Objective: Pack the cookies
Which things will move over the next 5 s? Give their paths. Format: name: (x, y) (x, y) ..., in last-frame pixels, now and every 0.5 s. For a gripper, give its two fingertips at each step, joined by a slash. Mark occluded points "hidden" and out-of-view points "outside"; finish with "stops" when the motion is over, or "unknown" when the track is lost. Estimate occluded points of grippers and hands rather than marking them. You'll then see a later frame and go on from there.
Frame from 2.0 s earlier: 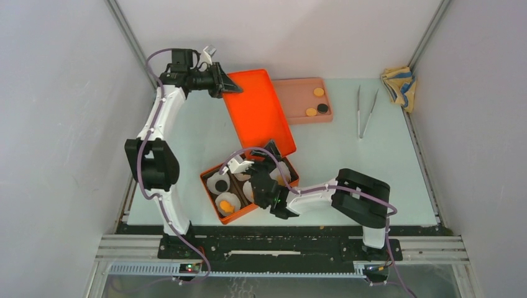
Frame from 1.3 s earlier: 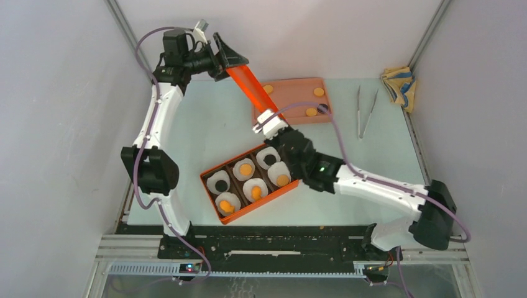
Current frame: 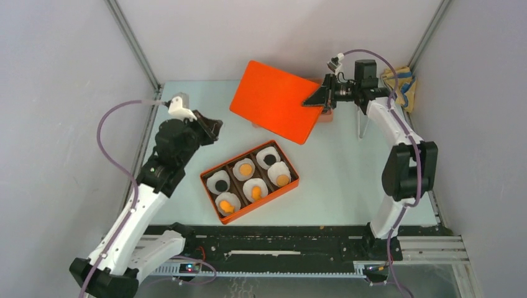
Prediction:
orange lid: (277, 101) (278, 111) (289, 110) (291, 111) (292, 111) (294, 110) (294, 110) (292, 113) (287, 117) (275, 133) (262, 152)
orange box of cookies in paper cups: (249, 181) (249, 181) (248, 181) (243, 170) (244, 166) (245, 164) (245, 164) (251, 161) (262, 156) (263, 155) (256, 158)
robot's left gripper: (222, 121)/(222, 121) (229, 172)/(229, 172) (231, 168)/(231, 168) (238, 147)/(238, 147) (246, 144)/(246, 144) (229, 143)/(229, 143) (193, 179)/(193, 179) (202, 180)/(202, 180) (213, 150)/(213, 150) (203, 126)/(203, 126) (207, 139)/(207, 139)
robot's right gripper: (302, 104)/(303, 105) (305, 111)/(306, 112) (315, 112)/(315, 113) (315, 113)/(315, 114) (322, 113)/(322, 114) (319, 113)/(319, 114) (319, 113)/(319, 114) (318, 113)/(318, 115) (318, 115)/(318, 117) (298, 137)/(298, 138) (298, 140)/(299, 142)

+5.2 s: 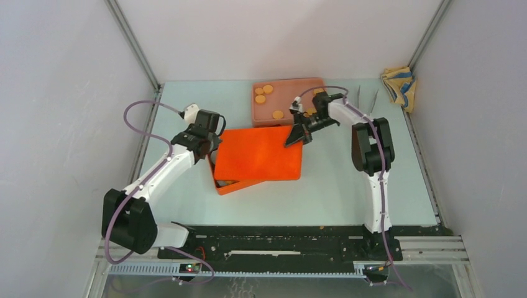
orange lid: (259, 154) (293, 109) (318, 86) (320, 91) (320, 93) (317, 95) (312, 96) (298, 107) (262, 130) (251, 136) (249, 152)
orange box of cookies in paper cups: (254, 160) (246, 163) (246, 163) (248, 165) (252, 170) (252, 171) (252, 170) (251, 160) stops
robot's left gripper: (212, 142)/(212, 142) (231, 157)/(231, 157) (269, 155)/(269, 155) (291, 163)/(291, 163) (290, 187)/(290, 187) (253, 168)/(253, 168) (238, 198)/(238, 198) (239, 186)/(239, 186) (208, 133)/(208, 133) (210, 134)/(210, 134) (212, 137)/(212, 137)
robot's right gripper: (284, 146)/(285, 147) (316, 112)/(317, 113) (340, 97)/(341, 98) (342, 103)/(343, 104) (342, 103)/(343, 104) (340, 104)/(341, 105) (334, 106)/(335, 107) (325, 111)/(325, 112) (288, 129)/(288, 131) (273, 127)/(273, 129) (274, 146)/(275, 147)

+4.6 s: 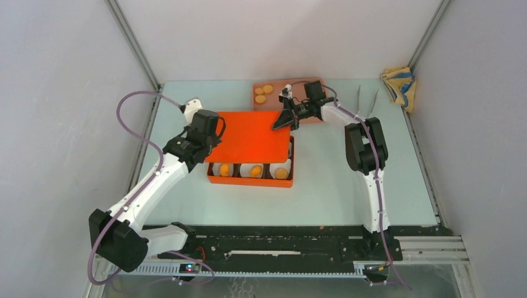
orange lid: (248, 137) (249, 158) (253, 154) (253, 149) (249, 144) (246, 152) (255, 152) (263, 153) (271, 153) (274, 154) (274, 156)
orange box of cookies in paper cups: (251, 160) (251, 160) (251, 160) (251, 160) (251, 160) (252, 160) (258, 160) (264, 160) (272, 160) stops
robot's left gripper: (210, 136)/(210, 136) (212, 138)/(212, 138) (216, 139)/(216, 139) (217, 141)/(217, 141) (218, 141)/(218, 141) (217, 141)/(217, 141) (220, 143)/(220, 143) (236, 147)/(236, 147) (247, 145)/(247, 145) (254, 146)/(254, 146) (236, 150)/(236, 150)
robot's right gripper: (272, 129)/(272, 131) (275, 149)/(276, 150) (280, 146)/(280, 148) (278, 139)/(278, 141) (272, 134)/(272, 135) (270, 143)/(270, 145) (283, 144)/(283, 146) (288, 146)/(289, 148) (301, 141)/(306, 147) (318, 134)/(328, 141) (332, 152)/(332, 152)

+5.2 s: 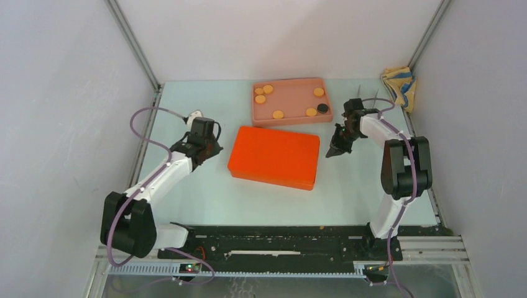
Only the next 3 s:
robot's left gripper: (217, 148)/(217, 148) (228, 161)/(228, 161) (227, 165)/(227, 165) (226, 151)/(226, 151) (264, 155)/(264, 155) (275, 158)/(275, 158) (261, 152)/(261, 152)
robot's right gripper: (327, 156)/(327, 156) (319, 159)/(319, 159) (311, 153)/(311, 153) (326, 142)/(326, 142) (310, 134)/(310, 134) (308, 150)/(308, 150) (307, 151)/(307, 151)

